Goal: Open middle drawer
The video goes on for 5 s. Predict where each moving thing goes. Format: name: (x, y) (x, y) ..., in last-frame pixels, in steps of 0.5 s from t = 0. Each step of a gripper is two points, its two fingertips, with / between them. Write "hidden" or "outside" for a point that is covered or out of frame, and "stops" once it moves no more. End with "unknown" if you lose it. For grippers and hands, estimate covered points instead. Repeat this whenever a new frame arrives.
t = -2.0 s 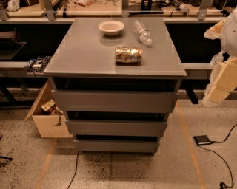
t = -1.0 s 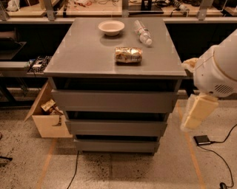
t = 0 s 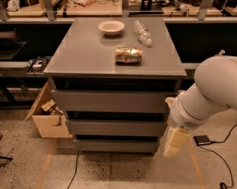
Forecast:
robot gripper: (166, 100)/(168, 155) (158, 108)/(158, 158) (149, 114)/(147, 158) (143, 118)/(139, 158) (140, 121)/(135, 157) (144, 120)/(140, 156) (145, 119)/(142, 154) (145, 117)/(143, 151) (145, 118)/(143, 147) (144, 119)/(142, 143) (146, 124)/(143, 139)

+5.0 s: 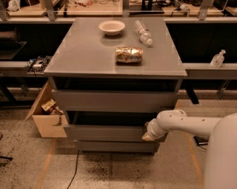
gray drawer: (116, 129) (116, 132) (116, 133) (115, 134) (115, 135) (115, 137) (115, 138) (115, 139) stops
robot gripper: (146, 124)/(143, 139) (145, 130)/(144, 140) (146, 132)/(144, 141) (146, 135)/(145, 144) (146, 137)/(145, 146) (146, 141)/(145, 150) (147, 143)/(146, 152) (147, 146)/(146, 156) (147, 148)/(146, 158) stops

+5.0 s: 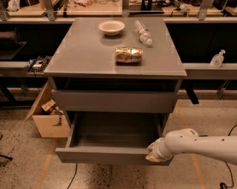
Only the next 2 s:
robot gripper: (147, 148)/(146, 158) (147, 148)/(146, 158) (147, 148)/(146, 158) (149, 146)/(147, 162) (153, 140)/(149, 173)

